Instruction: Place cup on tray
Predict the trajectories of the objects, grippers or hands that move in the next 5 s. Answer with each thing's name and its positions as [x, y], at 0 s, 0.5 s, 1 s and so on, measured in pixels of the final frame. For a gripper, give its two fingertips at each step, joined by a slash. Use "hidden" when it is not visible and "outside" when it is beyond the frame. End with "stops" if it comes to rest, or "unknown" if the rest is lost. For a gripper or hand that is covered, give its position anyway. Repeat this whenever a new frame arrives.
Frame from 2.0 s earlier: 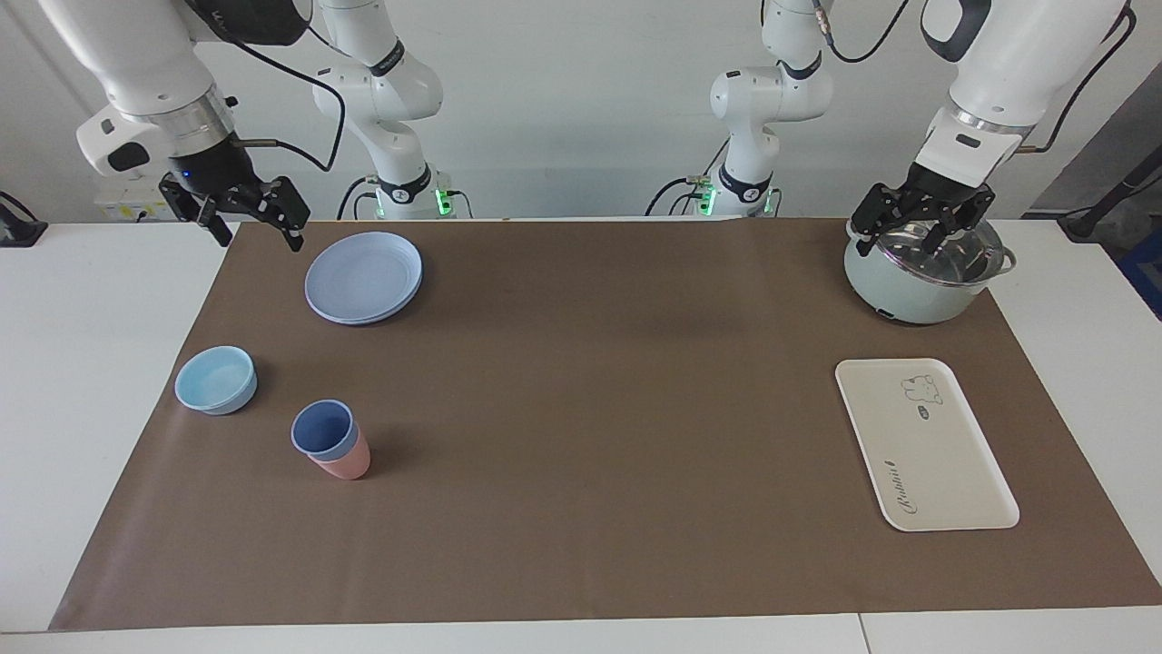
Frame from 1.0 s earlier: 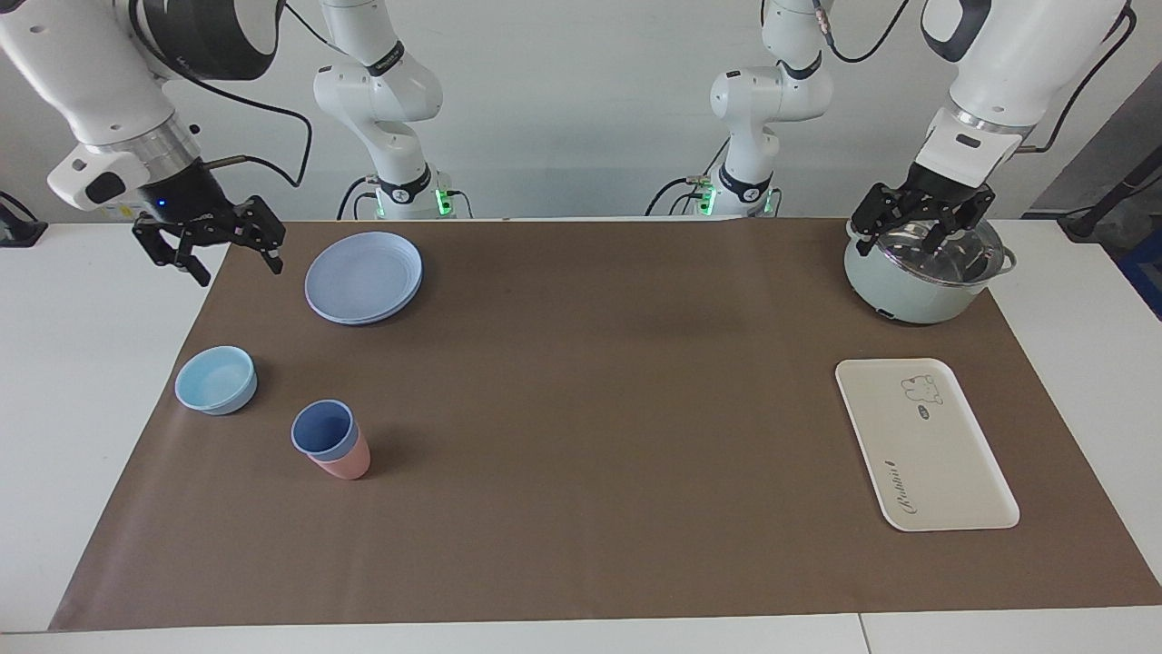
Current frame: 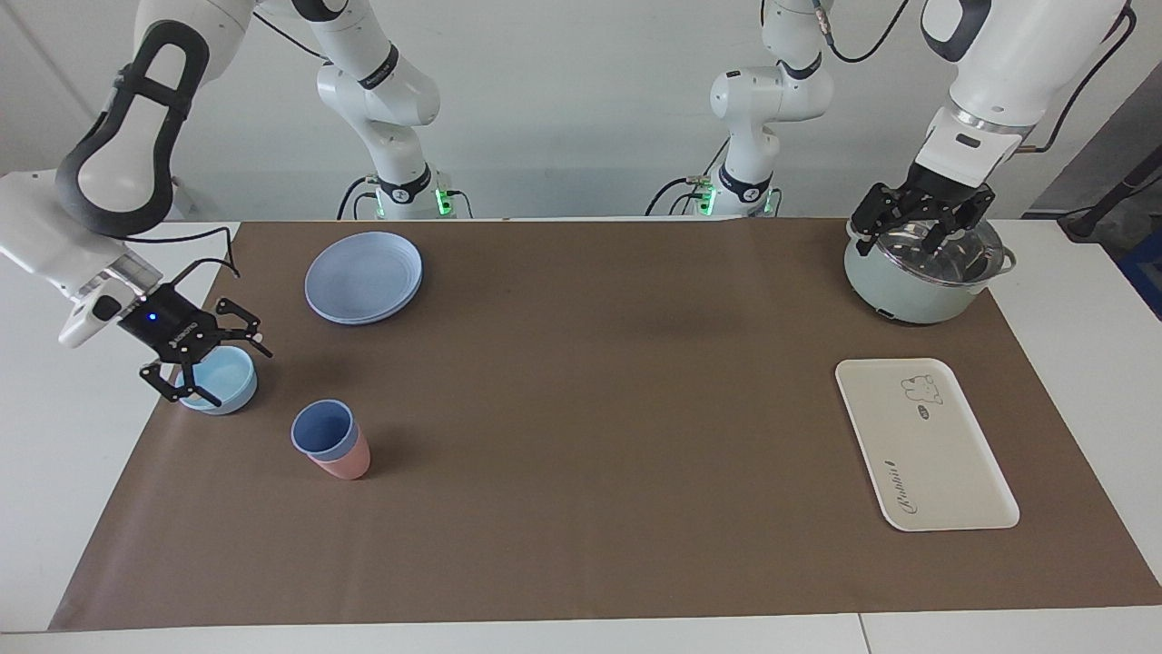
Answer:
blue cup: [329, 434] [329, 434] [329, 434] [329, 434] [329, 434] [332, 436] [332, 436] [332, 437] [323, 438] [341, 419] [387, 404]
pink cup: [338, 449] [338, 449] [338, 449] [338, 449] [338, 449] [341, 450] [341, 451] [341, 452] [334, 451] [346, 427] [386, 403]
robot's left gripper: [866, 250]/[928, 248] [866, 250]/[928, 248] [866, 250]/[928, 248] [866, 250]/[927, 248] [866, 250]/[927, 248] [866, 250]/[927, 248] [866, 250]/[927, 248] [866, 250]/[927, 248] [866, 250]/[927, 248] [870, 254]/[929, 253] [852, 288]/[895, 292]
robot's right gripper: [221, 403]/[268, 359] [266, 442]/[304, 394] [287, 456]/[325, 408] [306, 464]/[344, 415] [306, 469]/[345, 422] [322, 472]/[360, 425] [326, 472]/[364, 425] [335, 473]/[369, 433] [322, 478]/[360, 438] [332, 453]/[375, 413] [369, 432]/[417, 398]

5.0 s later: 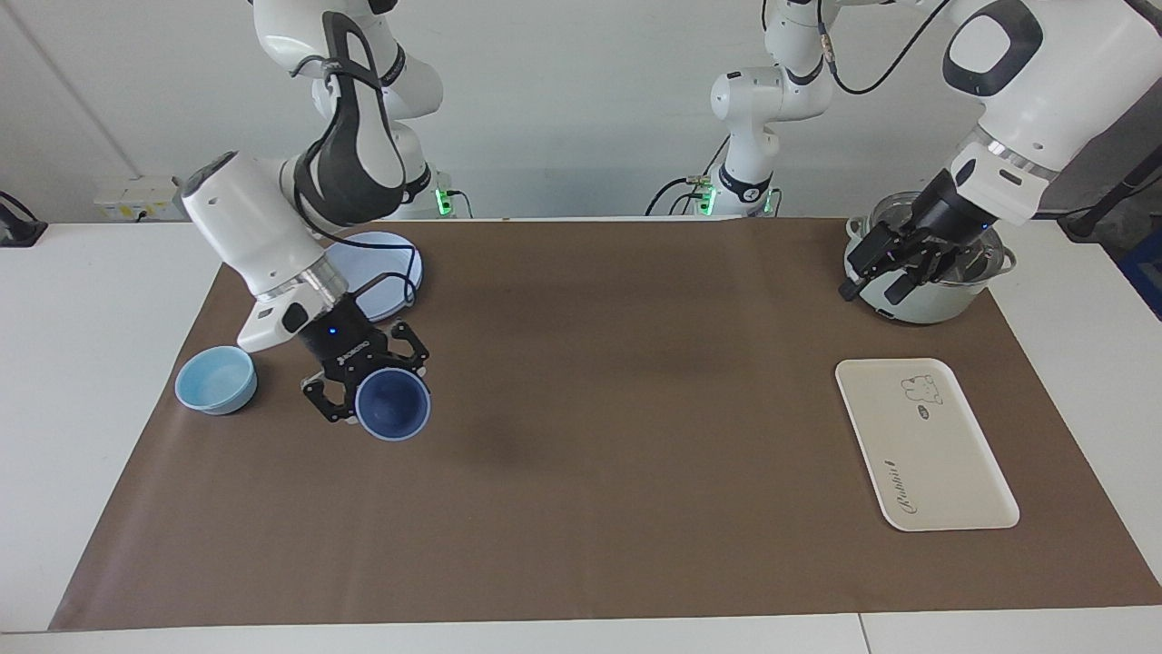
blue cup: [392, 403] [480, 387] [540, 361] [552, 358] [555, 358] [556, 358] [562, 358] [693, 379] [893, 411] [973, 420] [959, 417]
pink cup: [390, 401] [474, 383] [533, 359] [532, 355] [532, 354] [532, 354] [532, 354] [522, 363] [505, 379] [454, 399] [376, 418]
robot's left gripper: [849, 295]/[891, 298] [726, 380]/[762, 377] [635, 390]/[667, 390] [575, 371]/[605, 372] [571, 363]/[592, 364] [579, 363]/[583, 363] [583, 363]/[587, 363] [716, 387]/[719, 386] [946, 408]/[949, 406] [1011, 407]/[1014, 406] [986, 410]/[989, 409]
robot's right gripper: [374, 431]/[423, 397] [452, 407]/[501, 382] [505, 377]/[550, 358] [513, 371]/[556, 354] [517, 373]/[561, 355] [518, 373]/[562, 356] [518, 373]/[562, 356] [516, 377]/[560, 360] [491, 393]/[539, 376] [428, 423]/[481, 399] [354, 445]/[408, 413]

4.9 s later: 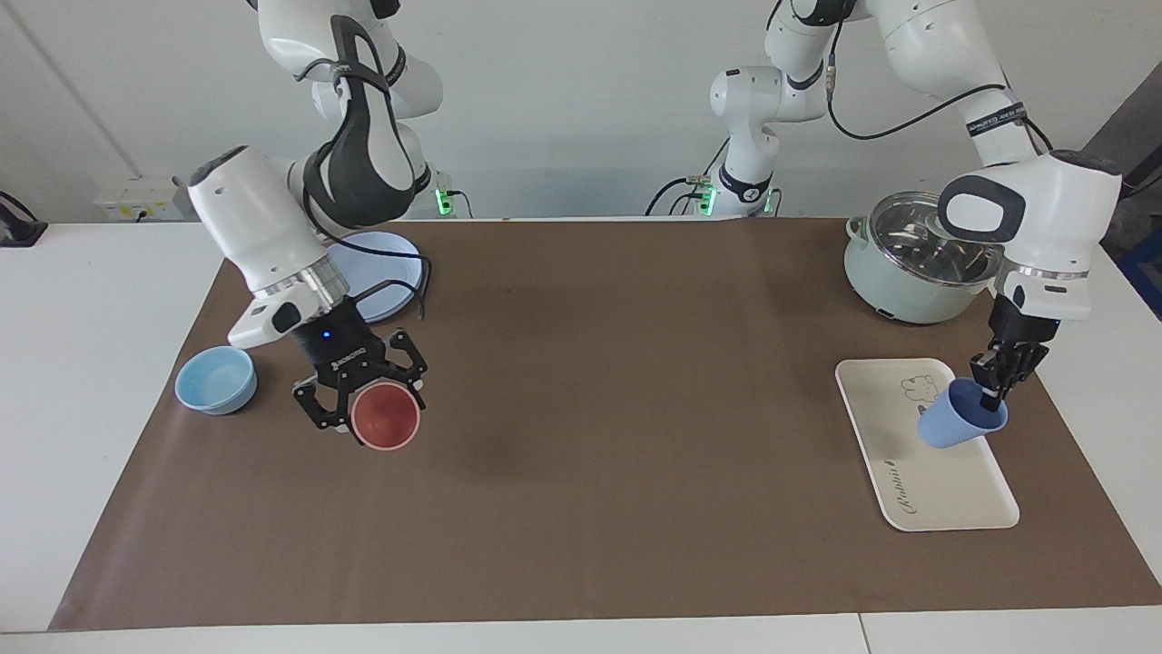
blue cup: [962, 414] [944, 427] stops
pink cup: [385, 414] [342, 433] [328, 448] stops
robot's left gripper: [993, 408]/[996, 407] [973, 423]/[975, 422] [974, 430]/[977, 429] [978, 430]/[983, 429] [970, 431]/[1006, 426] [969, 418]/[1016, 417] [945, 373]/[1004, 372] [892, 314]/[954, 315] [884, 270]/[948, 274] [862, 262]/[928, 267] [870, 260]/[934, 264]
robot's right gripper: [367, 441]/[421, 411] [327, 463]/[379, 427] [314, 475]/[360, 438] [305, 485]/[346, 446] [322, 480]/[361, 443] [318, 479]/[363, 436] [313, 477]/[360, 433] [301, 461]/[354, 417] [301, 430]/[361, 393] [305, 399]/[370, 371] [282, 352]/[350, 337]

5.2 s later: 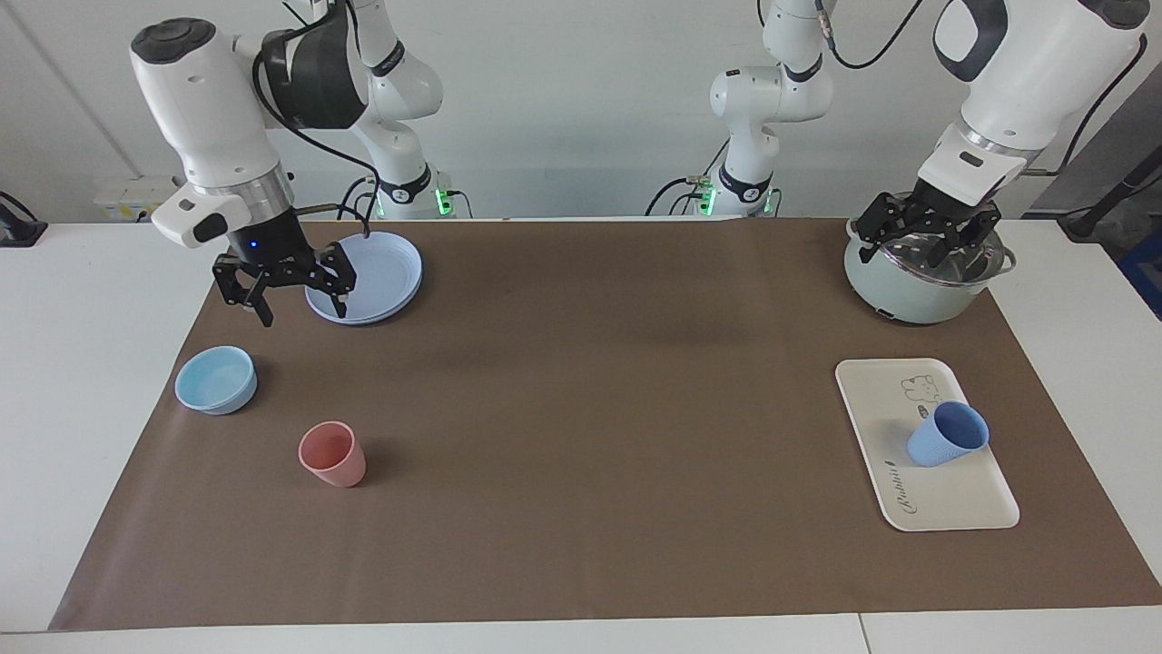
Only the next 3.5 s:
robot's right gripper: [270, 321]/[339, 314] [269, 267]/[336, 270] [271, 251]/[337, 256] [248, 228]/[314, 234] stops

